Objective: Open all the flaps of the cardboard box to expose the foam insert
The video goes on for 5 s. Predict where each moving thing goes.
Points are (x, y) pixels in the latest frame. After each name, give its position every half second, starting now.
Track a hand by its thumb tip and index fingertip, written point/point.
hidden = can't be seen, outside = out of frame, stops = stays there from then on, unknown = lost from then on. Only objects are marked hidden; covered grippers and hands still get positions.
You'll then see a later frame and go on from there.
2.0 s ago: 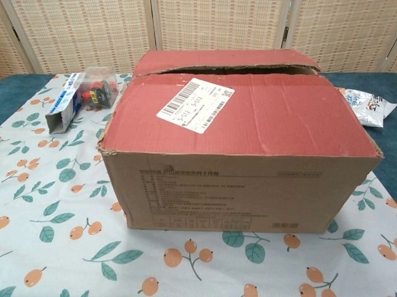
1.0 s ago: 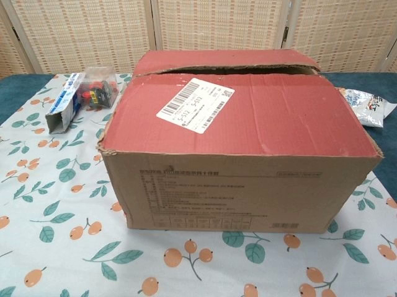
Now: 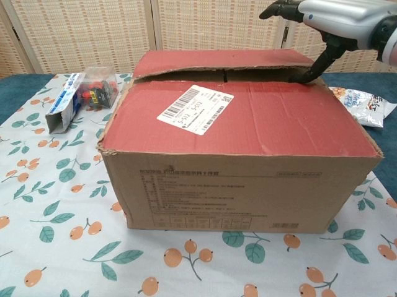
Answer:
cardboard box with red flaps: (236, 141) (234, 127) (234, 123) (236, 141) (236, 141) (236, 141) (237, 141) (239, 134) (239, 128) (232, 141) (238, 178)
right robot hand: (290, 79)/(261, 17) (280, 20)/(257, 0) outside (285, 2)/(264, 0) (317, 27)/(292, 0) (315, 34)/(280, 5) (313, 58)/(269, 32) (340, 42)/(286, 23) (371, 9)/(315, 0) outside outside

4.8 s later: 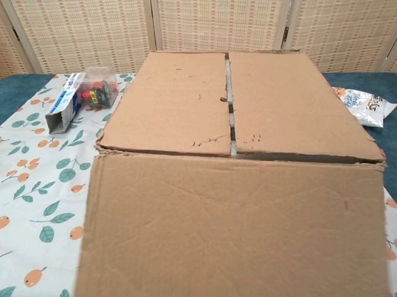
cardboard box with red flaps: (238, 179) (238, 177) (238, 177) (238, 177) (238, 177) (238, 177) (244, 167) (242, 172) (239, 177) stops
right robot hand: outside (361, 32)/(347, 0) (268, 68)/(276, 46) (194, 101)/(219, 88) (201, 118)/(226, 104) (219, 105)/(239, 90) outside outside outside outside outside
left robot hand: outside outside outside outside outside outside outside outside (46, 78)/(68, 19) (110, 59)/(129, 63) (189, 58)/(201, 101)

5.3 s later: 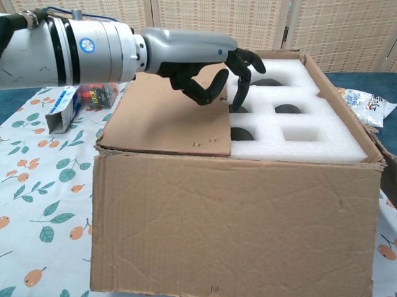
cardboard box with red flaps: (239, 177) (239, 177) (236, 175) (229, 173) (223, 170) (208, 161) (191, 155) (187, 156) (187, 162) (198, 168) (198, 168)
left robot hand: (225, 71)/(234, 111) (221, 79)/(230, 117) (216, 80)/(223, 116) (207, 64)/(211, 99) (173, 24)/(178, 49) (72, 0)/(81, 12) (8, 0)/(31, 20) (9, 0)/(40, 12) outside outside outside

